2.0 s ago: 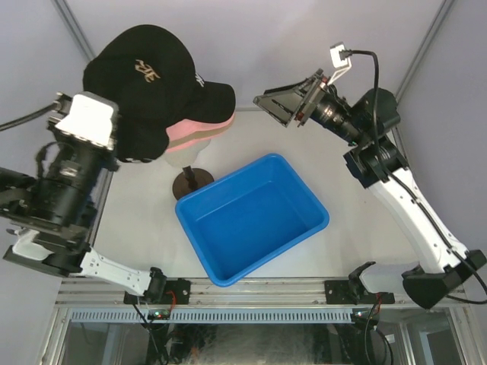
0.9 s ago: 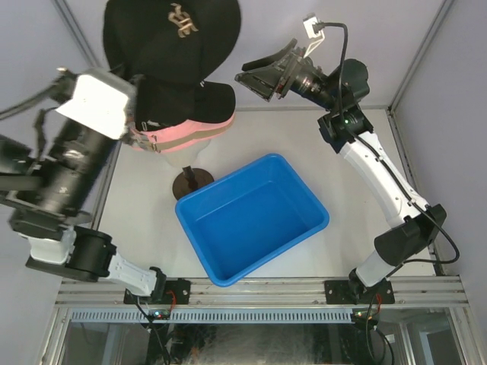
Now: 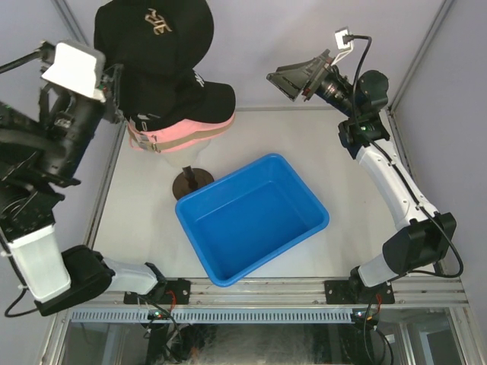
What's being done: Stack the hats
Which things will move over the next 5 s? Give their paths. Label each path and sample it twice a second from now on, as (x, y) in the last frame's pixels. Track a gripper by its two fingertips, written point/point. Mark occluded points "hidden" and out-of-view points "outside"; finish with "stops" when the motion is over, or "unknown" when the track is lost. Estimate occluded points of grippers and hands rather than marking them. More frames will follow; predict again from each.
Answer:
black cap with gold logo: (151, 54) (186, 69) (188, 74) (178, 75) (167, 76) (168, 75) (168, 71) (164, 74) (164, 76) (165, 79) (166, 81)
robot's left gripper: (119, 56)/(123, 58) (149, 70)/(153, 72) (157, 72)/(160, 74) (156, 73)/(160, 74) (127, 75)/(131, 76) (138, 76)/(141, 78) (136, 68)/(140, 70) (126, 59)/(142, 64) (125, 55)/(149, 63) (128, 53)/(155, 61) (120, 61)/(148, 67)
robot's right gripper: (267, 75)/(276, 69) (260, 68)/(266, 56) (242, 63)/(247, 51) (227, 58)/(232, 45) (207, 66)/(209, 51) (203, 68)/(205, 53) (203, 67)/(206, 54) (201, 70)/(204, 58) (204, 69)/(207, 56) (206, 74)/(209, 62) (207, 83)/(210, 71)

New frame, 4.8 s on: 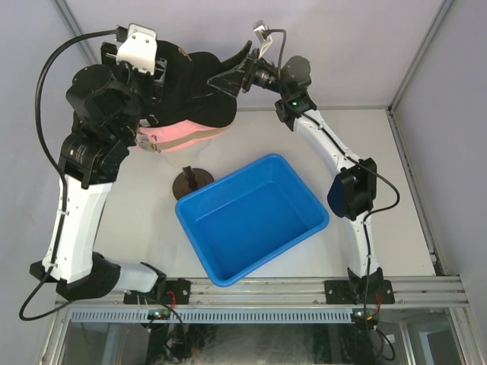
robot's left gripper: (126, 59)/(153, 66) (101, 70)/(132, 71) (70, 88)/(105, 78) (73, 112)/(101, 98) (92, 122)/(114, 109) (97, 108)/(114, 101) (104, 101)/(120, 98) (112, 96)/(125, 96) (121, 90)/(122, 90) (114, 85)/(114, 85) (109, 85)/(109, 85)
robot's right gripper: (206, 81)/(210, 70) (210, 84)/(213, 72) (213, 87)/(216, 76) (215, 85)/(218, 74) (217, 84)/(220, 72) (219, 82)/(222, 71) stops

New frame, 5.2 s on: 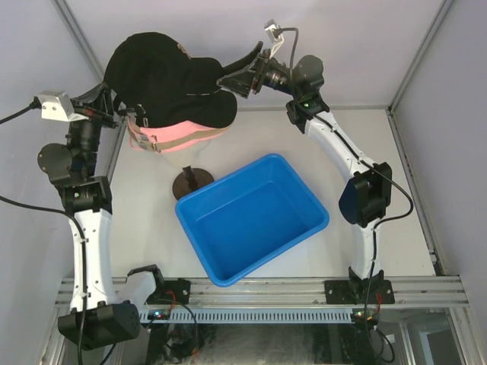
robot's left gripper: (107, 80)/(107, 80) (107, 80)/(107, 80) (120, 94)/(120, 94) (120, 95)/(120, 95) (122, 98)/(123, 98) (127, 99)/(129, 99) stops
robot's right gripper: (217, 81)/(221, 70) (218, 81)/(221, 71) (220, 85)/(224, 75) (221, 89)/(225, 81) (233, 78)/(240, 75) (210, 53)/(217, 46) (199, 70)/(206, 67) (218, 70)/(227, 69) (215, 74)/(223, 72) (213, 78)/(220, 76) (210, 83)/(215, 77)

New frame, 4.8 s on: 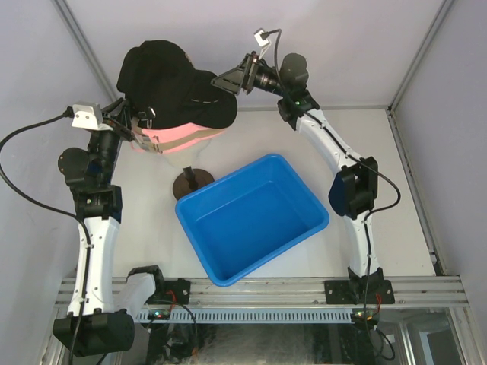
robot's left gripper: (124, 98)/(127, 99) (125, 97)/(127, 98) (125, 97)/(129, 98) (125, 98)/(129, 98) (123, 98)/(130, 98) (121, 98)/(132, 99) (123, 97)/(135, 99) (122, 99)/(134, 102) (117, 107)/(130, 108) (113, 109)/(126, 110) (108, 116)/(122, 116)
robot's right gripper: (211, 82)/(217, 78) (211, 91)/(216, 84) (216, 89)/(220, 79) (218, 93)/(221, 82) (218, 101)/(221, 90) (228, 103)/(233, 96) (212, 66)/(219, 61) (194, 74)/(203, 73) (196, 79)/(206, 79) (199, 80)/(210, 80) (222, 76)/(234, 76)

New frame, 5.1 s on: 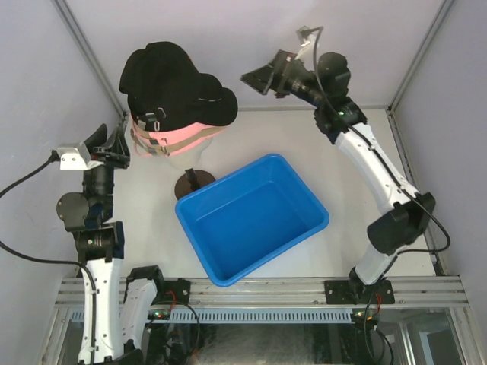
robot's left gripper: (106, 123)/(119, 123) (113, 144)/(123, 142) (111, 147)/(121, 143) (105, 122)/(122, 121) (114, 103)/(130, 103) (115, 95)/(130, 96) (121, 87)/(132, 88) (128, 85)/(130, 85) (130, 85)/(130, 85) stops
robot's right gripper: (242, 77)/(256, 78) (293, 116)/(317, 121) (312, 138)/(339, 147) (284, 114)/(313, 118) (258, 95)/(288, 95) (246, 87)/(275, 86) (239, 84)/(252, 82) (226, 80)/(241, 78) (225, 80)/(235, 82) (214, 75)/(221, 79) (211, 78)/(216, 82)

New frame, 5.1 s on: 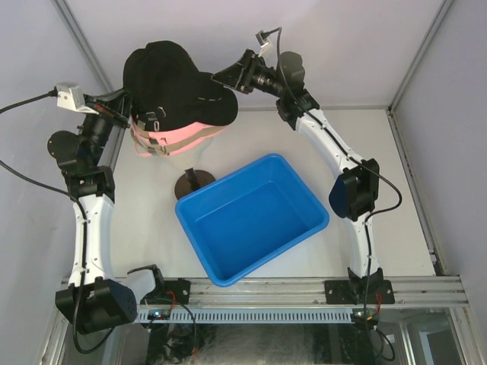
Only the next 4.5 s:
robot's left gripper: (131, 87)/(131, 87) (131, 87)/(131, 87) (132, 87)/(132, 87) (130, 91)/(130, 91) (130, 89)/(130, 89) (122, 92)/(122, 92) (126, 98)/(126, 98) (125, 101)/(125, 101) (128, 101)/(128, 101) (130, 99)/(130, 99)
robot's right gripper: (211, 78)/(216, 81) (215, 86)/(218, 85) (220, 85)/(221, 81) (223, 90)/(224, 85) (222, 89)/(223, 84) (222, 89)/(223, 84) (222, 89)/(223, 84) (222, 95)/(225, 93) (216, 59)/(222, 59) (183, 73)/(194, 67)

